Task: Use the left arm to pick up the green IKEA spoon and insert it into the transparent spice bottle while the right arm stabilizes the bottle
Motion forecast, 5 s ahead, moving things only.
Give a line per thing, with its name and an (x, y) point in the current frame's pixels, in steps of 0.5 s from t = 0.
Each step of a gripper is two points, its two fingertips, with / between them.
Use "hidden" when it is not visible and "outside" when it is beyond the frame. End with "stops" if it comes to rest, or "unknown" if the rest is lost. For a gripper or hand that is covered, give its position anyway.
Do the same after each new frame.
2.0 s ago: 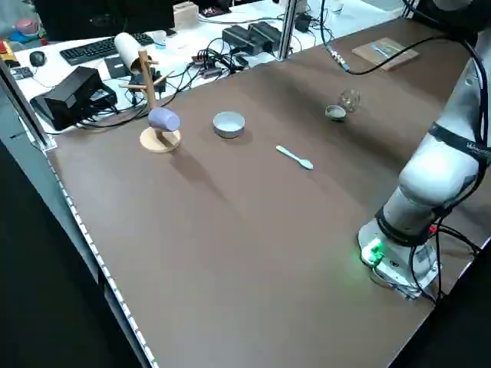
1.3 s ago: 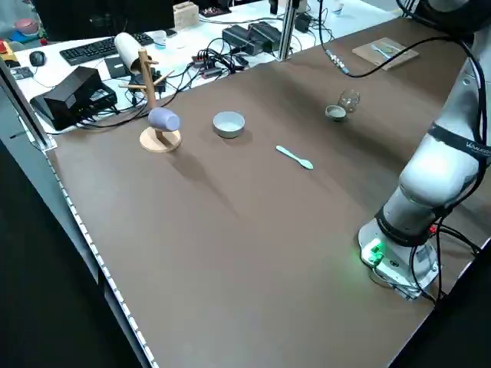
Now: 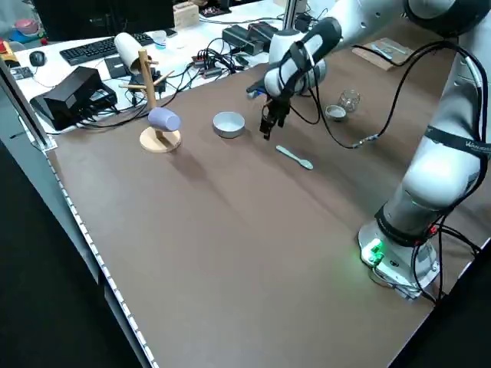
mint green plastic spoon: (295, 158) (295, 158) (295, 158) (295, 156) (296, 149) (296, 142) (301, 110) (309, 96) (316, 91) (319, 88) (324, 85)
left gripper: (266, 140)/(280, 127) (271, 144)/(282, 134) (277, 148)/(285, 141) (280, 149)/(286, 145) (279, 143)/(284, 139) (278, 137)/(282, 134) (283, 106)/(287, 103) (292, 92)/(296, 89) (299, 87)/(303, 84) (303, 83)/(306, 80) (309, 78)/(313, 75)
right gripper: outside outside outside (368, 74)/(390, 77) (361, 81)/(381, 87) (353, 88)/(372, 97) (348, 90)/(365, 100) (346, 92)/(363, 104) (345, 94)/(361, 108) (343, 97)/(360, 110) (343, 98)/(358, 111)

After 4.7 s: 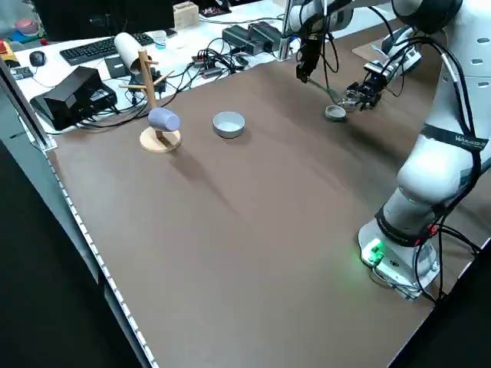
mint green plastic spoon: (321, 87) (326, 84) (331, 80) (336, 76) (348, 69) (360, 61) (362, 62) (360, 67) (358, 72) (356, 78) (354, 85)
left gripper: (304, 82)/(308, 79) (311, 76)/(316, 73) (318, 69)/(324, 67) (326, 63)/(332, 62) (340, 55)/(346, 54) (354, 48)/(360, 47) (358, 49)/(364, 48) (357, 54)/(363, 53) (356, 58)/(362, 58) (355, 64)/(361, 64) (353, 70)/(359, 70)

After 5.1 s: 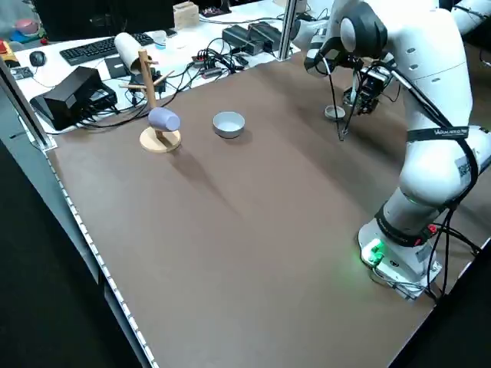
left gripper: (352, 72)/(358, 72) (346, 70)/(362, 74) (337, 60)/(358, 60) (322, 47)/(347, 44) (303, 37)/(332, 33) (288, 31)/(318, 27) (275, 27)/(305, 22) (262, 22)/(291, 17) (262, 19)/(290, 14) (264, 16)/(289, 11) (265, 13)/(289, 8)
right gripper: (344, 100)/(355, 113) (344, 100)/(355, 113) (343, 99)/(357, 112) (347, 95)/(363, 106) (353, 91)/(373, 97) outside outside outside outside outside outside

